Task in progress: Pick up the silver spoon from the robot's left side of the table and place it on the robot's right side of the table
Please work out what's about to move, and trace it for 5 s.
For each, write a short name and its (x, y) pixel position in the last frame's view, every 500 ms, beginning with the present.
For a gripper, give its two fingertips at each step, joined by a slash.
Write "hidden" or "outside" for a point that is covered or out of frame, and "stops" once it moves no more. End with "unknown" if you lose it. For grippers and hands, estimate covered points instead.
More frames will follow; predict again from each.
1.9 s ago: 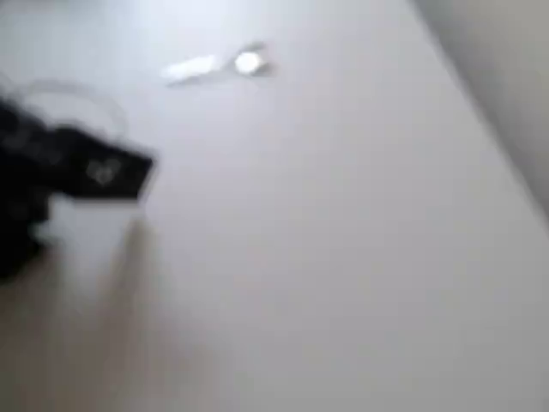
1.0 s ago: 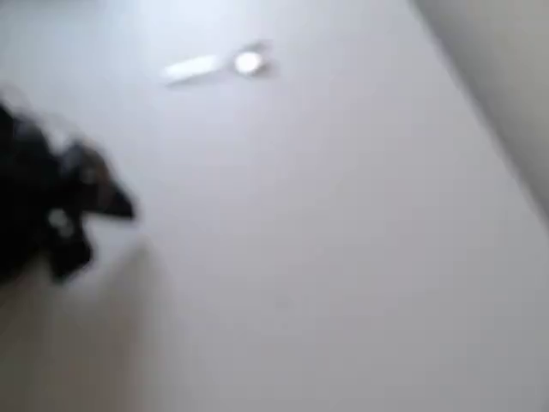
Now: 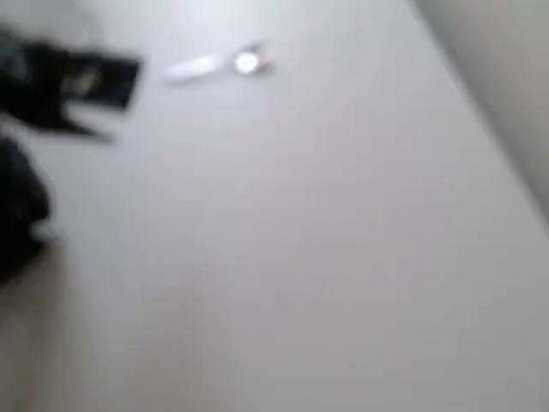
black robot gripper: (116, 142)/(123, 100) (164, 84)/(170, 39) (204, 73)/(202, 34) (209, 78)/(207, 43) (215, 89)/(213, 55) (218, 90)/(216, 60) (219, 87)/(218, 63) (221, 86)/(221, 69) (222, 84)/(223, 75) (221, 77)/(222, 68) (219, 67)/(220, 59)

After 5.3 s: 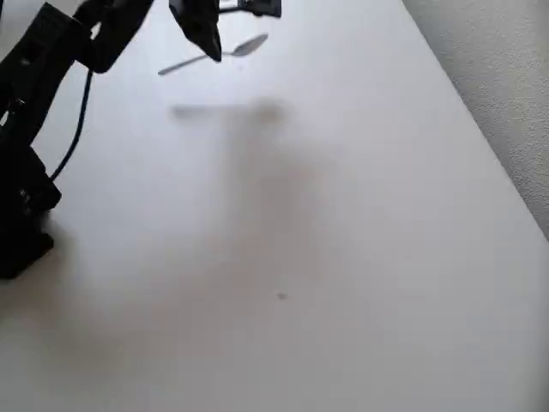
silver spoon: (216, 54) (188, 60) (159, 66) (171, 125) (209, 218) (209, 218) (227, 249) (246, 279) (256, 298) stops
black robot gripper: (218, 62)/(220, 53) (191, 72)/(195, 65) (165, 82)/(170, 77) (178, 155)/(187, 154) (218, 271)/(232, 274) (216, 221)/(226, 217) (225, 253)/(235, 248) (234, 285)/(245, 279) (224, 290)/(234, 283) (187, 254)/(194, 248) (150, 218)/(154, 213)

